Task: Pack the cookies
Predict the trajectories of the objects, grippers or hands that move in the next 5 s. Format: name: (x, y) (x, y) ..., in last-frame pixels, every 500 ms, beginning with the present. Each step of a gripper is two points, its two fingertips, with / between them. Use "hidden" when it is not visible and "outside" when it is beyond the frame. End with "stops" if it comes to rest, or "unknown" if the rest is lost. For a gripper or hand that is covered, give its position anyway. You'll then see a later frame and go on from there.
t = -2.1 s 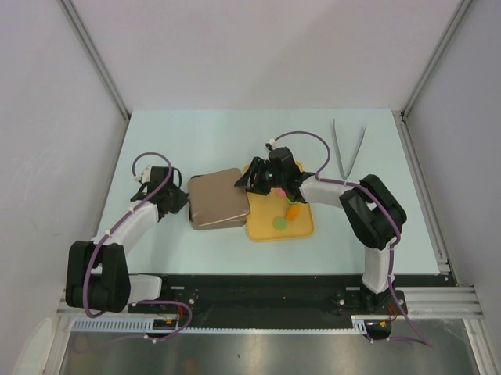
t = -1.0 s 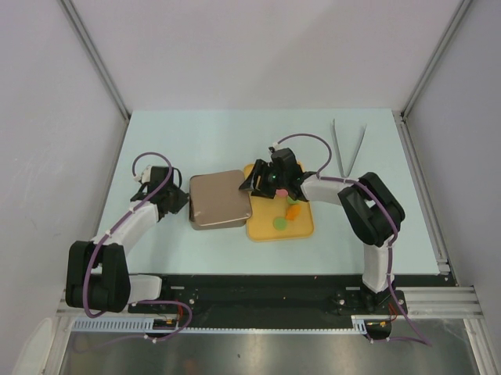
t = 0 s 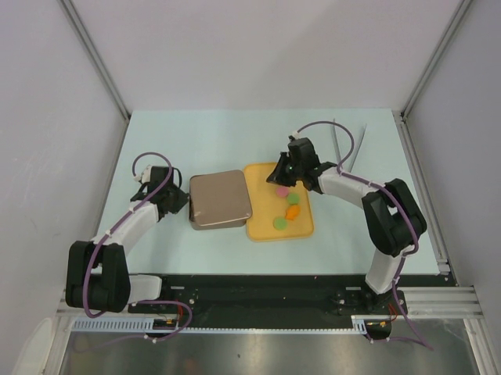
robot's left gripper: (186, 200)/(186, 200) (186, 203)/(186, 203) (186, 204)/(186, 204) (186, 207)/(186, 207) (186, 207)/(186, 207) (182, 209)/(182, 209) (178, 212)/(178, 212) (180, 212)/(180, 212) (175, 214)/(175, 214) stops
robot's right gripper: (268, 180)/(268, 180) (264, 203)/(264, 203) (255, 207)/(255, 207) (247, 208)/(247, 208) (246, 207)/(246, 207) (246, 206)/(246, 206) (246, 207)/(246, 207) (244, 205)/(244, 205) (256, 185)/(256, 185) (217, 173)/(217, 173) (205, 178)/(205, 178)

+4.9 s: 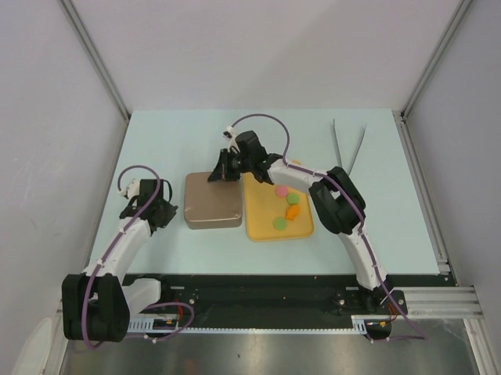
robot's right gripper: (209, 181)/(209, 181) (204, 184)/(204, 184) (206, 182)/(206, 182) (224, 142)/(224, 142) (238, 216)/(238, 216) (240, 233)/(240, 233) (239, 229)/(239, 229) (236, 223)/(236, 223) (235, 222)/(235, 222) (236, 223)/(236, 223) (241, 179)/(241, 179)

